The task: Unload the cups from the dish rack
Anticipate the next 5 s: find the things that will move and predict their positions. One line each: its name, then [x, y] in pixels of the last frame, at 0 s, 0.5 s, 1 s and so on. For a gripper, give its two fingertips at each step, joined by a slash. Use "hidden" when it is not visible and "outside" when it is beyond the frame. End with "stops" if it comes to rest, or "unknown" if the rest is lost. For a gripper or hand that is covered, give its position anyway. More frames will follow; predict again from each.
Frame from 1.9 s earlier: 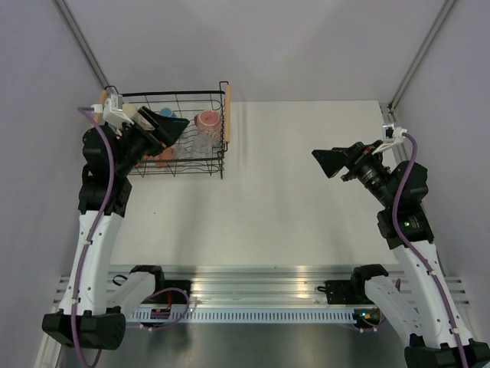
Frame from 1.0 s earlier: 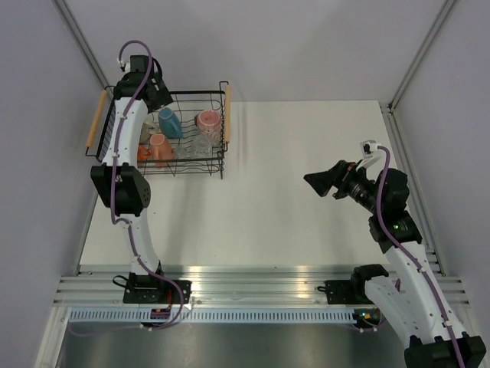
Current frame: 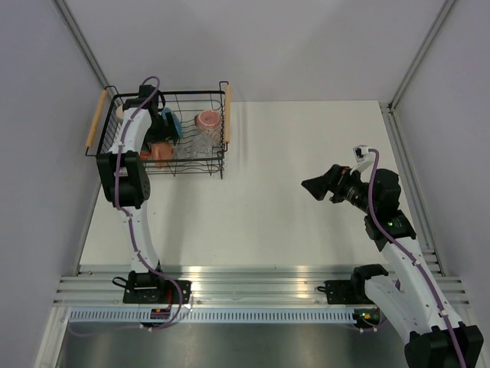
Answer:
salmon pink mug: [161, 149] [162, 149] [160, 146] [178, 128] [224, 152] [246, 202] [251, 200] [256, 214] [264, 211] [286, 203] [314, 194]
robot's left gripper: [152, 152]/[174, 145] [154, 156]/[172, 151] [152, 149]/[172, 144] [164, 125]/[186, 120] [213, 154]/[230, 152] [240, 207]/[250, 200] [250, 204]/[255, 197] [254, 220]/[260, 211] [260, 214]/[264, 205] [255, 215]/[264, 205] [234, 191]/[253, 187]
robot's right gripper: [303, 182]/[320, 181] [303, 183]/[320, 183] [303, 183]/[320, 183] [304, 182]/[321, 182] [302, 184]/[316, 180] [283, 220]/[286, 206] [265, 228]/[272, 216] [258, 220]/[261, 215] [261, 218]/[261, 217] [285, 209]/[285, 209] [316, 194]/[316, 194]

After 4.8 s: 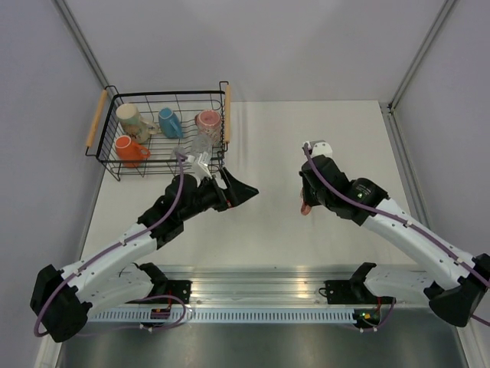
salmon pink mug: [312, 195] [319, 192] [325, 190] stops
large clear glass: [201, 146] [201, 146] [201, 146] [201, 146] [201, 146] [201, 146] [201, 146] [201, 146] [199, 142] [206, 150] [236, 188]
robot's left gripper: [242, 195]/[257, 190] [220, 183]/[244, 181] [187, 167]/[212, 159] [186, 154]/[210, 144] [182, 132]/[207, 123] [184, 139]/[209, 137] [190, 141]/[214, 143] [191, 151]/[208, 153] [186, 144]/[204, 146] [182, 128]/[203, 124] [230, 188]/[240, 183]
robot's right gripper: [306, 192]/[306, 192] [325, 190]/[325, 190] [316, 187]/[316, 187] [310, 185]/[320, 183] [309, 165]/[335, 163] [298, 173]/[326, 168] [296, 176]/[324, 171] [297, 179]/[324, 173] [297, 177]/[324, 172] [277, 183]/[297, 175] [269, 200]/[280, 187]

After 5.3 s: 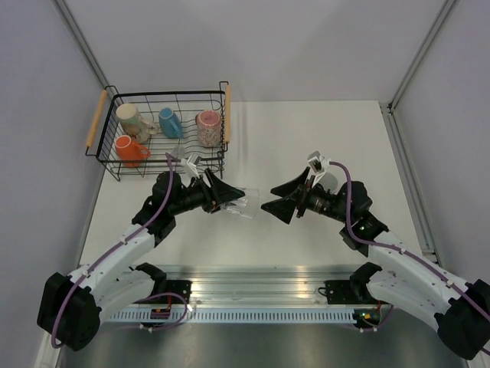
large clear glass: [242, 202] [249, 199] [257, 196] [273, 200] [295, 209] [298, 200] stops
robot's left gripper: [237, 199]/[244, 193] [247, 200]/[251, 193] [251, 193]/[255, 187] [238, 194]/[251, 185] [200, 165]/[226, 157] [164, 148]/[192, 138] [164, 146]/[191, 141] [159, 147]/[185, 145] [162, 143]/[186, 141] [168, 153]/[191, 153] [170, 156]/[189, 156]
robot's right gripper: [262, 205]/[271, 190] [252, 211]/[258, 201] [252, 207]/[252, 206] [269, 201]/[269, 201] [291, 217]/[291, 217] [288, 207]/[288, 207] [289, 200]/[289, 200] [288, 203]/[294, 199] [282, 197]/[304, 186] [285, 195]/[308, 185] [288, 198]/[308, 189]

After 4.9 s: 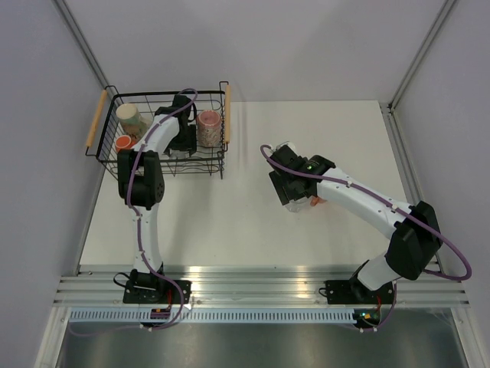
small clear glass: [178, 154] [175, 151] [170, 147] [193, 152] [217, 186] [234, 207] [242, 207] [258, 201] [265, 201] stops
robot's left gripper: [170, 156]/[189, 156] [170, 158]/[182, 158] [162, 144]/[175, 142] [178, 141]/[191, 134] [224, 190]/[232, 181] [233, 203]/[238, 192] [242, 205]/[245, 193] [242, 211]/[250, 190] [219, 183]/[240, 170] [184, 155]/[208, 143] [186, 151]/[211, 145]
robot's right gripper: [288, 198]/[308, 189] [293, 196]/[305, 191] [291, 181]/[308, 177] [273, 183]/[298, 174] [247, 206]/[267, 192] [238, 213]/[256, 200] [253, 202]/[253, 202] [268, 198]/[268, 198] [276, 196]/[276, 196] [277, 200]/[277, 200] [277, 196]/[277, 196]

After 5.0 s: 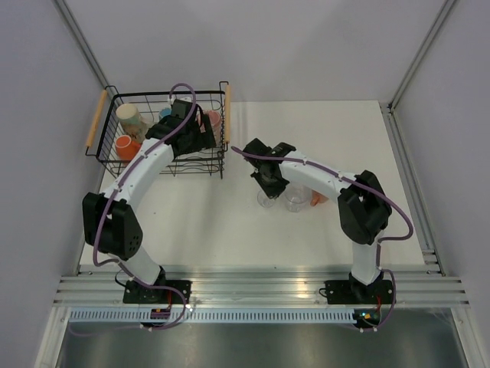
pink patterned mug: [208, 128] [208, 128] [208, 128] [208, 128] [208, 128] [209, 128] [210, 124] [210, 123] [210, 118] [203, 118] [194, 120]
robot's left gripper: [186, 150]/[211, 144] [183, 149]/[208, 143] [183, 135]/[208, 129] [195, 125]/[217, 116] [196, 126]/[217, 114] [198, 127]/[218, 114] [201, 126]/[218, 110] [202, 126]/[218, 110] [209, 129]/[223, 114] [206, 130]/[218, 120] [185, 132]/[199, 121]
robot's right gripper: [276, 196]/[276, 196] [277, 195]/[280, 193] [268, 189]/[287, 179] [273, 181]/[298, 170] [275, 189]/[300, 178] [274, 190]/[299, 179] [274, 191]/[299, 180] [273, 192]/[298, 182] stops

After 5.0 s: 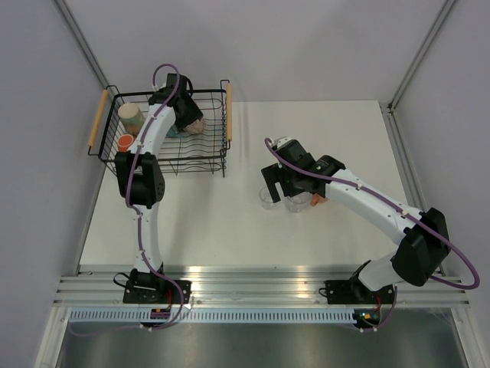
pink patterned mug: [193, 120] [194, 120] [192, 117] [192, 115] [192, 114] [194, 114] [195, 114] [198, 113] [205, 111] [209, 135] [214, 176]
robot's left gripper: [184, 131]/[199, 121] [183, 137]/[204, 128] [185, 135]/[206, 127] [185, 126]/[206, 120] [181, 119]/[202, 112] [184, 114]/[204, 108] [186, 113]/[207, 109] [187, 113]/[208, 111] [187, 93]/[212, 89] [203, 139]/[216, 126] [216, 184]/[221, 167]
robot's right gripper: [274, 195]/[298, 185] [273, 199]/[297, 188] [275, 204]/[299, 193] [275, 208]/[299, 198] [275, 210]/[298, 200] [275, 211]/[299, 201] [275, 212]/[299, 201] [277, 213]/[300, 203] [270, 203]/[294, 193] [255, 202]/[271, 188] [230, 209]/[240, 195]

